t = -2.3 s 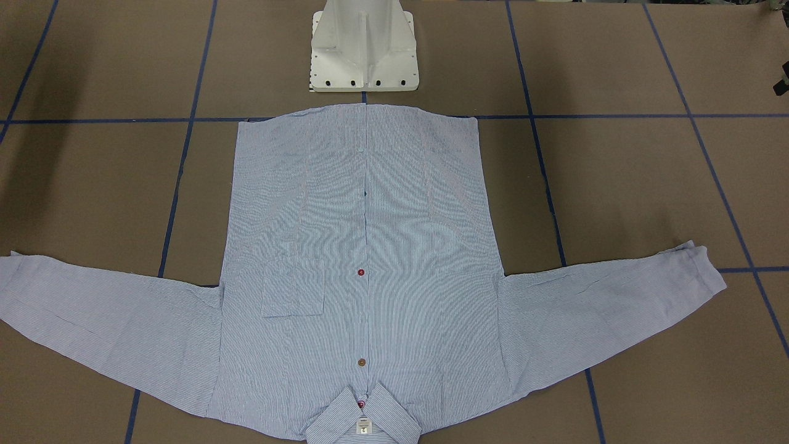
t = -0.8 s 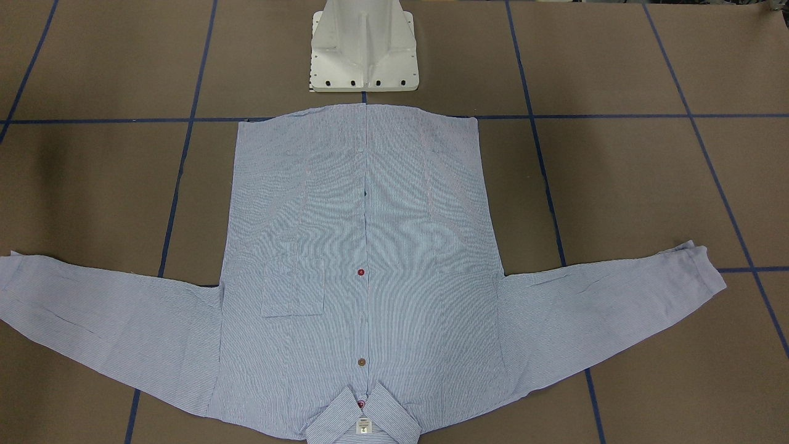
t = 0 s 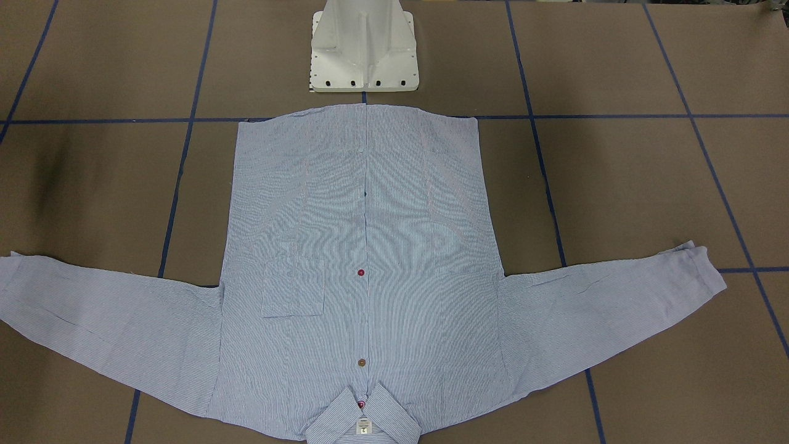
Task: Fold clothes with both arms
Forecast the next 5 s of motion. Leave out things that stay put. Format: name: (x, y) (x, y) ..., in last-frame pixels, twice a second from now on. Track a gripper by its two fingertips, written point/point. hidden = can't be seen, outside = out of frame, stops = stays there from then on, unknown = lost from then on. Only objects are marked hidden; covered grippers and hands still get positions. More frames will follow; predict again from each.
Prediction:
light blue striped shirt: (355, 286) (355, 286) (355, 286) (355, 286) (355, 286) (355, 286) (355, 287) (355, 287) (364, 287) (380, 286) (396, 285)
robot's right gripper: outside (24, 248)/outside (23, 250)/outside (22, 250)/outside (20, 253)/outside (18, 254)/outside (14, 257)/outside (7, 264)/(7, 264) (16, 256)/(16, 256) (99, 246)/(99, 246) (237, 243)/(237, 243)

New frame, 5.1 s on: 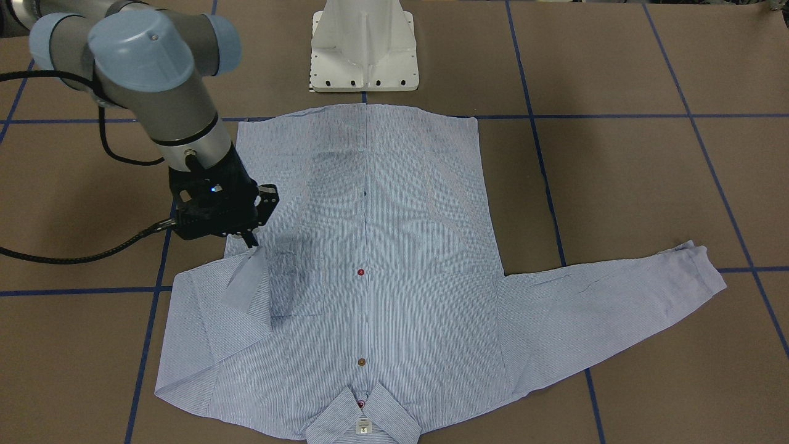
robot's left gripper: outside outside outside outside outside outside (782, 168)/(729, 149) outside/(742, 190) (777, 236)/(730, 225) (730, 253)/(687, 245) (716, 261)/(675, 254)
robot's right gripper: (253, 244)/(252, 244) (339, 247)/(339, 247) (398, 256)/(398, 256) (446, 272)/(431, 272) (482, 263)/(429, 264) (439, 255)/(382, 259) (289, 236)/(228, 249) (110, 207)/(43, 226) (9, 176)/outside outside outside

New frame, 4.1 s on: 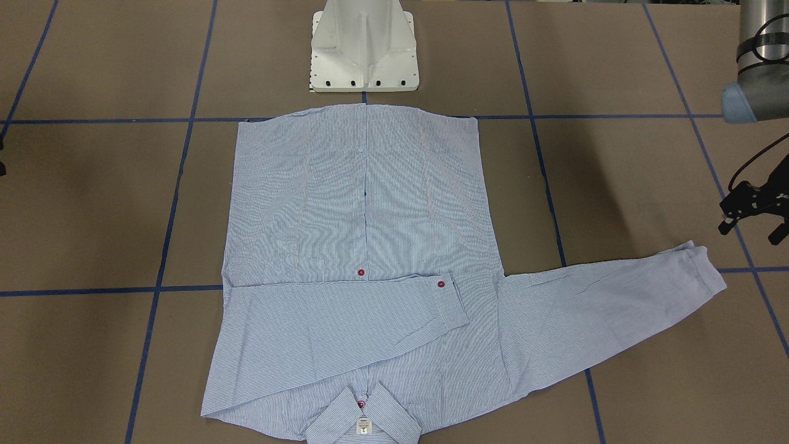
light blue striped shirt: (406, 282) (406, 282) (406, 282) (406, 282) (407, 282) (407, 282) (402, 282) (388, 282) (379, 280) (370, 279) (365, 277)
robot's left gripper: (769, 241)/(723, 231) (724, 256)/(683, 248) (712, 261)/(674, 254) (707, 258)/(672, 252) (693, 257)/(679, 254) (673, 248)/(670, 247) (641, 252)/(637, 251) (543, 241)/(539, 240) (432, 239)/(428, 239) (376, 251)/(372, 251) (339, 252)/(311, 258)

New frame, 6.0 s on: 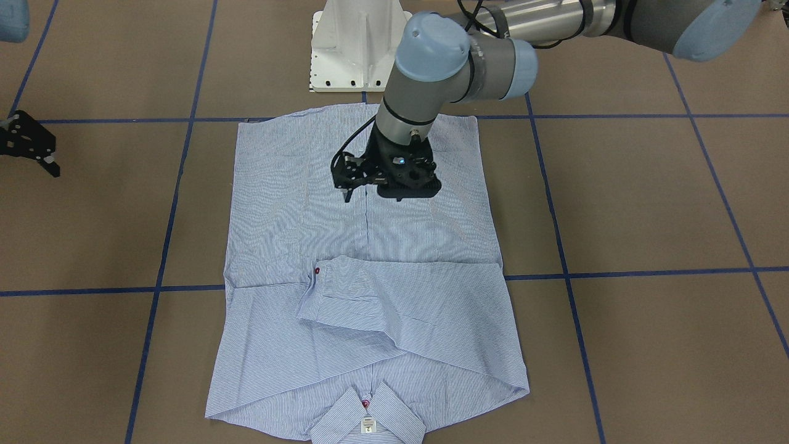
robot's left gripper: (391, 202)/(344, 202) (469, 143)/(425, 138) (506, 124)/(464, 119) (516, 117)/(479, 112) (496, 121)/(463, 119) (482, 125)/(465, 124) (481, 126)/(464, 125) (476, 127)/(462, 126) (472, 126)/(465, 126) (465, 122)/(465, 122) (460, 114)/(460, 114)
robot's right gripper: (53, 175)/outside (118, 142)/(69, 159) (192, 117)/(147, 126) (226, 108)/(184, 114) (231, 107)/(189, 113) (231, 107)/(189, 113) (231, 107)/(189, 113) (231, 106)/(189, 113) (232, 106)/(191, 111) (232, 110)/(192, 112) (246, 110)/(208, 113)

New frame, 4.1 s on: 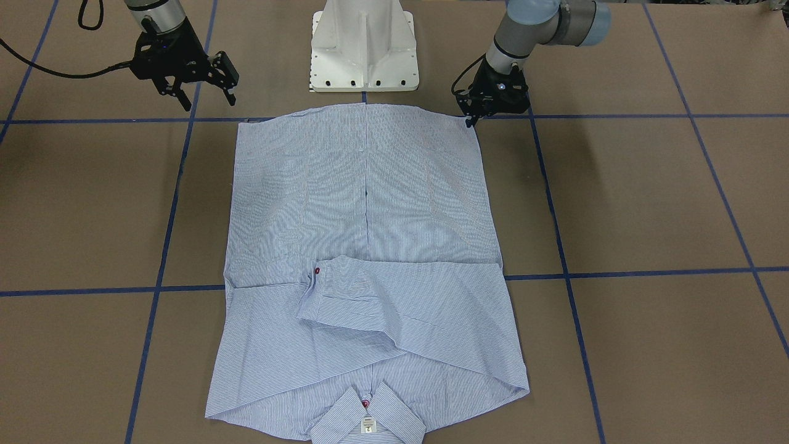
light blue striped shirt: (365, 277) (364, 277) (364, 276) (364, 275) (364, 275) (364, 275) (364, 275) (364, 273) (365, 268) (369, 220) (373, 182)
robot's left gripper: (470, 126)/(466, 126) (464, 120)/(464, 120) (459, 112)/(459, 112) (457, 107)/(457, 107) (457, 107)/(457, 107) (457, 107)/(457, 107) (458, 108)/(458, 107) (459, 108)/(459, 108) (457, 96)/(457, 96) (465, 36)/(464, 36) (476, 19)/(476, 18)
robot's right gripper: (232, 106)/(192, 110) (234, 110)/(194, 113) (248, 110)/(212, 113) (252, 117)/(224, 120) (247, 124)/(227, 125) (248, 125)/(229, 126) (246, 126)/(233, 127) (241, 127)/(239, 128) (248, 111)/(247, 111) (242, 52)/(242, 52) (230, 42)/(229, 42)

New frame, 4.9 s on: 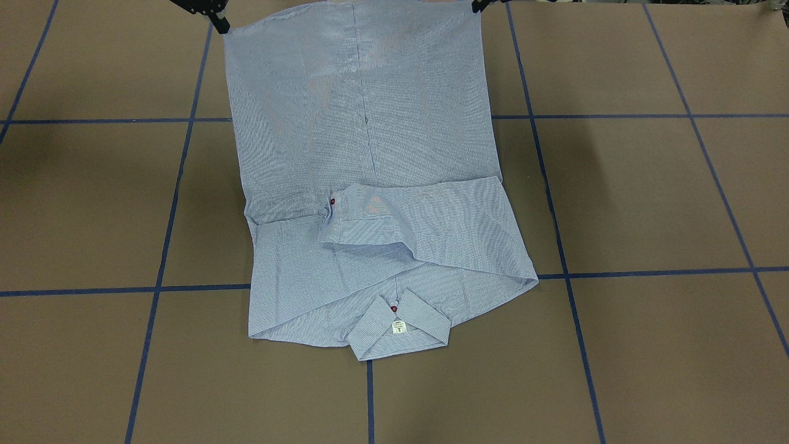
light blue striped shirt: (372, 179) (376, 203) (380, 227) (383, 248) (384, 256) (386, 262) (388, 267) stops
robot's left gripper: (475, 12)/(474, 12) (488, 79)/(487, 79) (508, 110)/(507, 110) (513, 172)/(512, 172) (511, 248)/(511, 248) (536, 298)/(535, 298) (555, 309)/(553, 309) (570, 287)/(527, 279) (563, 221)/(520, 209) (544, 191)/(508, 180) (517, 194)/(486, 186)
robot's right gripper: (227, 34)/(227, 34) (248, 107)/(248, 107) (232, 134)/(231, 134) (235, 177)/(235, 177) (240, 242)/(239, 241) (237, 302)/(236, 302) (232, 312)/(229, 312) (261, 301)/(226, 301) (254, 271)/(204, 275) stops

